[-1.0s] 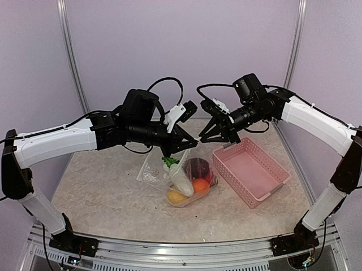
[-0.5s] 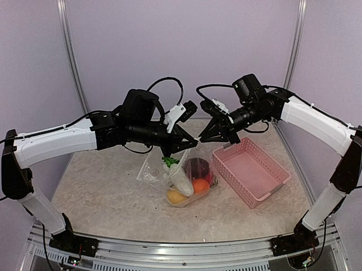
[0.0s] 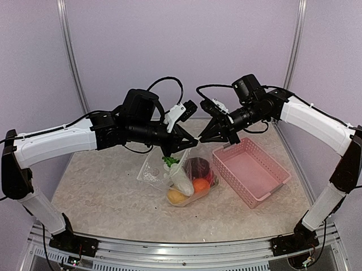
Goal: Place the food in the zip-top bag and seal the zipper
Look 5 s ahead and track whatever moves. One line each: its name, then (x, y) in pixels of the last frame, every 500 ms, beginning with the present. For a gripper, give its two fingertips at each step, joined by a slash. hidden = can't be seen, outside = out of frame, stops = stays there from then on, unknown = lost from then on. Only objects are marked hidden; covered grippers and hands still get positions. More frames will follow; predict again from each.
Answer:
clear zip-top bag: (180, 172) (181, 168) (179, 167) (168, 176) (165, 180) (172, 178) (175, 173) (178, 169) (177, 153) (173, 152) (171, 169)
yellow lemon: (177, 195) (176, 189) (169, 187) (157, 196) (156, 200) (163, 198) (164, 192) (168, 187) (165, 170) (162, 161) hidden
orange fruit: (200, 187) (198, 183) (192, 183) (180, 191) (179, 193) (186, 192) (188, 191) (190, 186) (187, 171) (183, 158) hidden
white vegetable with green leaves: (179, 177) (180, 172) (176, 170) (164, 179) (162, 183) (170, 180) (174, 174) (177, 171) (173, 151) (170, 151) (164, 168)
dark purple round vegetable: (197, 168) (197, 164) (192, 164) (178, 172) (176, 176) (184, 174) (190, 171) (192, 166) (191, 153) (186, 148) (185, 168)
red pepper: (207, 177) (205, 175) (197, 176) (184, 184) (182, 187) (190, 185) (192, 183) (195, 179) (194, 165) hidden (178, 165)
robot's left gripper: (195, 142)/(196, 143) (196, 140)/(197, 141) (185, 142)/(185, 143) (159, 160)/(160, 161) (158, 164)/(159, 165) (168, 161)/(169, 162) (166, 157)/(167, 158) (150, 160)/(151, 161) (145, 155)/(146, 156) (148, 146)/(150, 148) (141, 143)/(160, 156)
robot's right gripper: (201, 141)/(200, 139) (203, 138)/(203, 137) (213, 131)/(213, 130) (222, 124)/(222, 123) (203, 152)/(198, 139) (191, 153)/(189, 148) (197, 149)/(197, 148) (207, 144)/(207, 143) (205, 139)/(205, 139) (204, 138)/(204, 135) (220, 137)/(222, 119)

